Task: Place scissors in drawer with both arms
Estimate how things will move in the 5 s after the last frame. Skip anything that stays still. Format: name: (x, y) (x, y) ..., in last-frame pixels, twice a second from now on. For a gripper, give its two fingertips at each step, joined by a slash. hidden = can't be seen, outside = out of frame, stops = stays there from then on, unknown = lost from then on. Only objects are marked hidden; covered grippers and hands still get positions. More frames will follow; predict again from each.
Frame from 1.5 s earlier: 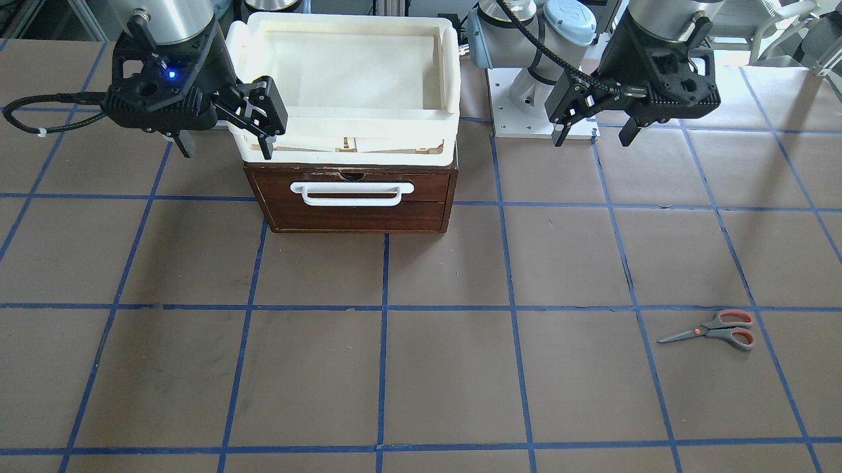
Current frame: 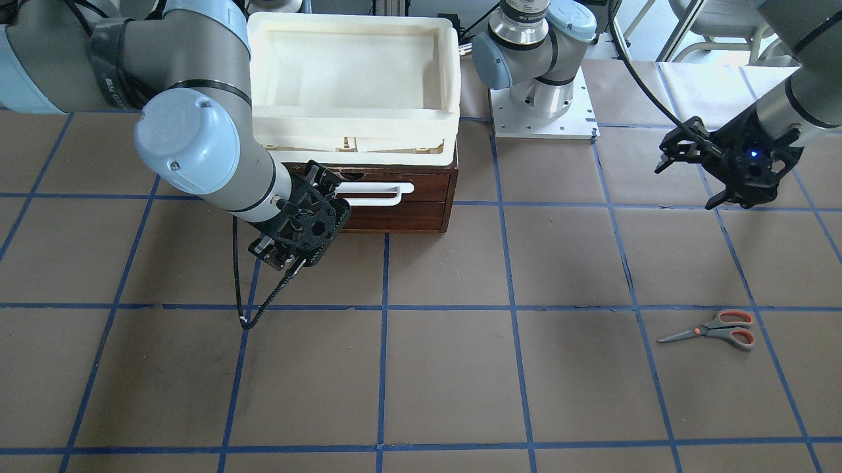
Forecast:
scissors with orange and grey handles: (716, 330) (716, 330) (716, 330) (716, 330) (716, 330) (717, 330) (720, 329) (723, 329) (729, 330) (736, 333) (728, 327)
wooden drawer with white handle: (353, 181) (353, 181) (353, 181) (353, 181) (353, 181) (353, 183) (353, 186) (353, 190) (354, 202) (355, 216) (354, 227)
robot's left gripper: (703, 205)/(656, 173) (747, 254)/(711, 211) (769, 308)/(741, 264) (753, 345)/(730, 301) (733, 346)/(715, 303) (722, 346)/(707, 307) (718, 344)/(706, 312) (717, 335)/(711, 320) (726, 339)/(720, 324) (737, 346)/(730, 329) (725, 336)/(720, 318)
robot's right gripper: (333, 203)/(298, 248) (331, 200)/(322, 252) (343, 200)/(345, 247) (342, 205)/(346, 241) (345, 196)/(346, 233) (343, 186)/(343, 223) (342, 187)/(343, 223) (344, 210)/(345, 235) (344, 249)/(345, 255) (347, 284)/(347, 290) (345, 300)/(346, 306)

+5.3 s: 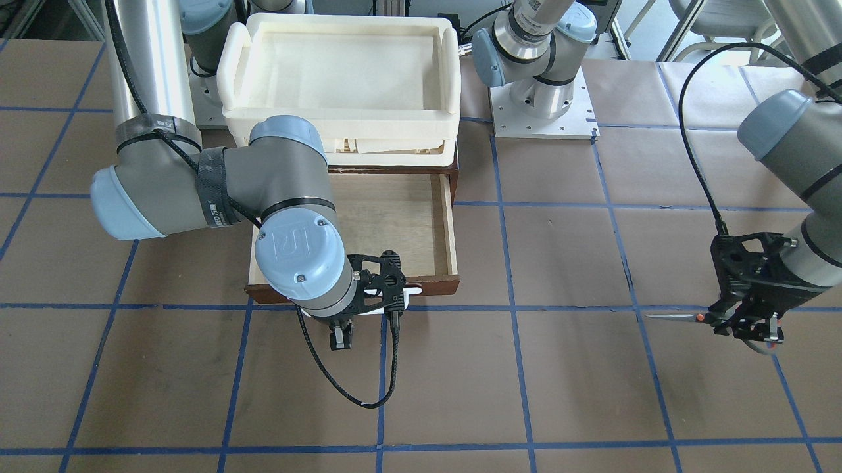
scissors with orange and grey handles: (717, 321) (690, 286) (663, 251) (628, 231) (584, 224) (526, 221) (443, 224) (413, 223) (382, 221) (372, 224) (372, 229)
robot's left gripper: (716, 332)/(711, 313) (695, 313)/(691, 294) (644, 263)/(645, 245) (635, 230)/(636, 212) (616, 225)/(617, 207) (519, 231)/(516, 213) (429, 236)/(424, 218) (365, 233)/(364, 217) (362, 227)/(363, 211) (366, 230)/(367, 214) (365, 233)/(367, 218)
robot's right gripper: (345, 306)/(345, 312) (346, 310)/(346, 317) (334, 296)/(331, 314) (306, 282)/(294, 317) (268, 227)/(225, 264) (234, 193)/(165, 207) (228, 185)/(160, 181) (233, 186)/(166, 179) (249, 183)/(183, 175) stops

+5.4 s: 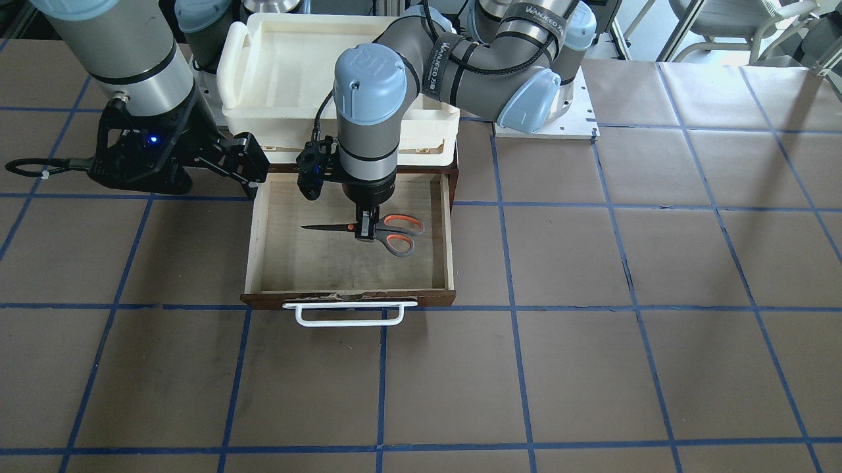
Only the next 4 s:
robot's left gripper: (367, 238)/(368, 222) (366, 246)/(368, 229) (363, 254)/(366, 225) (387, 240)/(385, 202) (461, 218)/(440, 173) (553, 178)/(507, 140) (614, 152)/(552, 134) (624, 149)/(561, 145) (628, 151)/(564, 151)

